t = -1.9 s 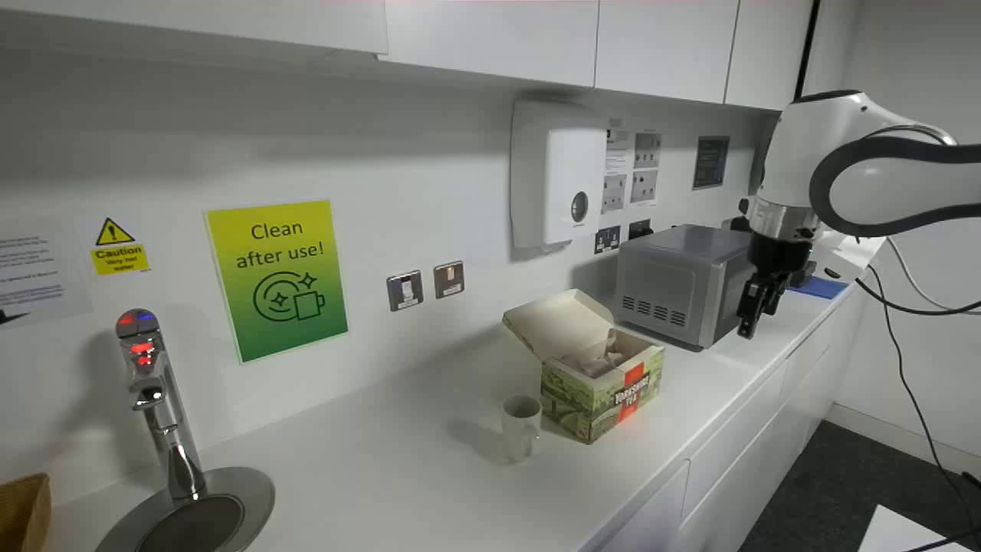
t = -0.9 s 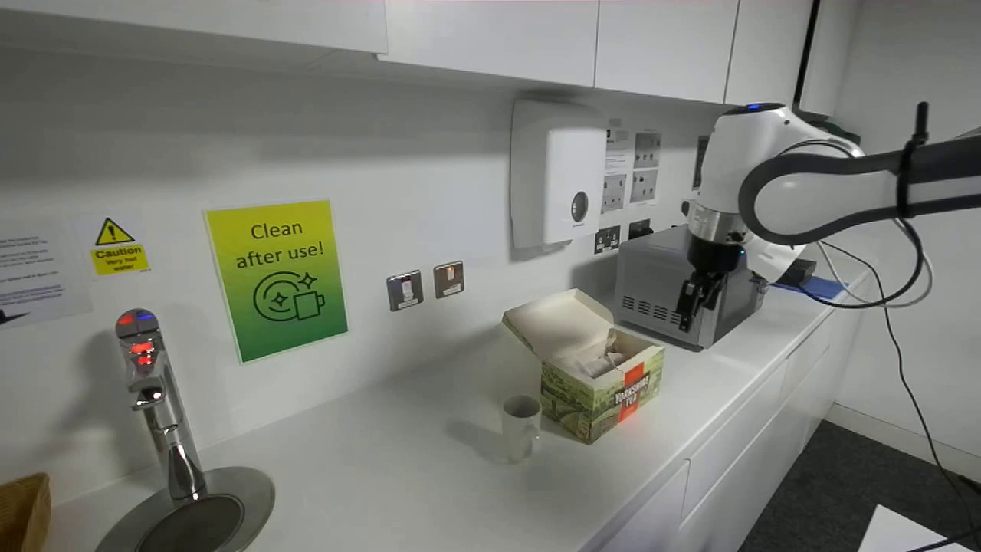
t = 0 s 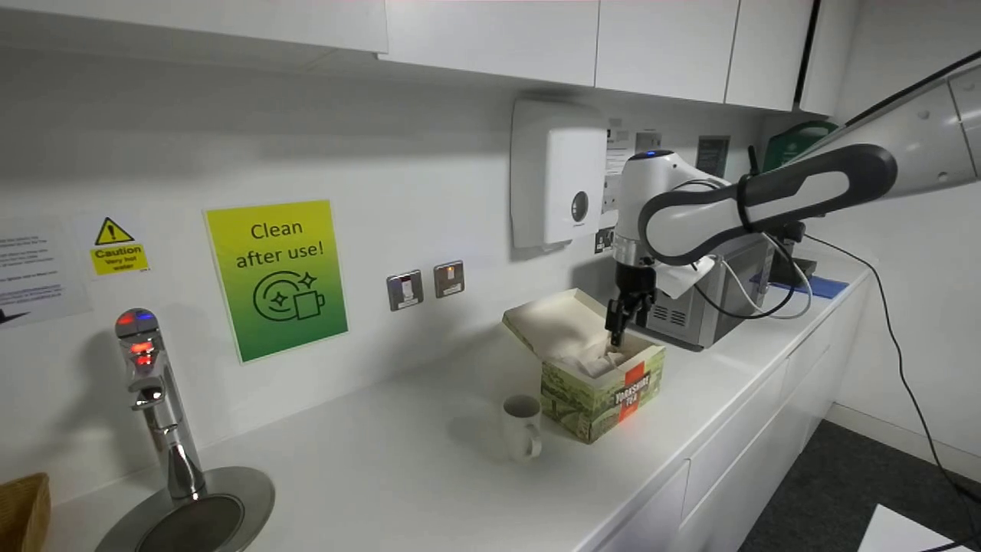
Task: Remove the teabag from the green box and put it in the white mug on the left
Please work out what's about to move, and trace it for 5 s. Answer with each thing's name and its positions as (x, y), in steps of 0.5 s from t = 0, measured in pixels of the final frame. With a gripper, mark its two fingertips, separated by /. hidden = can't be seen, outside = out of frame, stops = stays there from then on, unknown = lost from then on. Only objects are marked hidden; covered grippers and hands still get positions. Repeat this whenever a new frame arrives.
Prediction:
gripper: (639, 326)/(617, 345) (638, 327)/(616, 346) (633, 337)/(611, 357) (606, 348)/(584, 368) (585, 351)/(563, 371) (587, 349)/(566, 368) (585, 357)/(575, 365) (580, 361)/(580, 361) (577, 353)/(577, 353) (584, 343)/(577, 348) (601, 337)/(582, 354)

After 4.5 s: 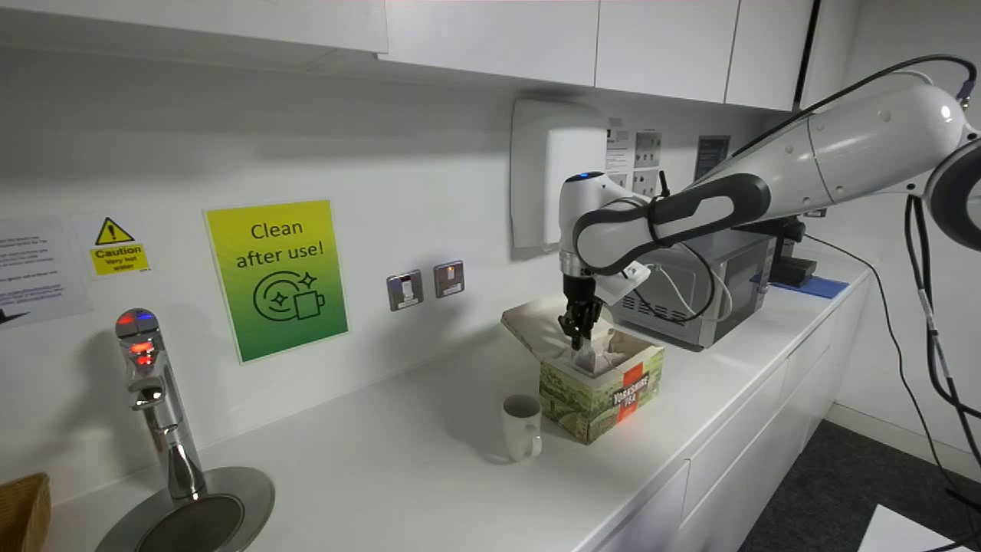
white teabag: (599, 366) (599, 366) (599, 366) (599, 366) (599, 366) (601, 370) (602, 373) (602, 369) (595, 358) (574, 355) (554, 367)
gripper: (585, 343)/(577, 349) (602, 337)/(582, 354) (609, 341)/(587, 362) (609, 350)/(594, 365) (608, 358)/(601, 365) (615, 357)/(600, 374) (614, 368)/(611, 371) (612, 364)/(611, 364) (605, 347)/(605, 347) (581, 344)/(581, 345) (559, 359)/(559, 360)

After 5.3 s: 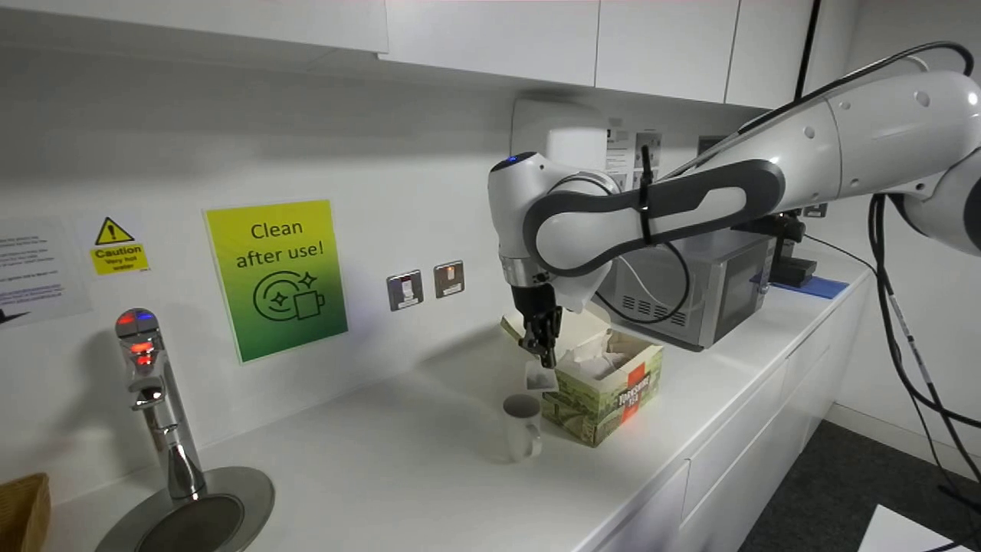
white teabag: (541, 376) (534, 383) (527, 390) (521, 397) (522, 401) (523, 402) (524, 406) (524, 412) (524, 414) hidden hidden
gripper: (549, 365)/(549, 366) (541, 370)/(541, 371) (535, 377)/(534, 377) (529, 386)/(529, 386) (529, 392)/(529, 392) (532, 389)/(532, 390) (535, 393)/(535, 393) (536, 401)/(536, 402) (533, 400)/(533, 400) (531, 391)/(527, 399) (535, 371)/(521, 399)

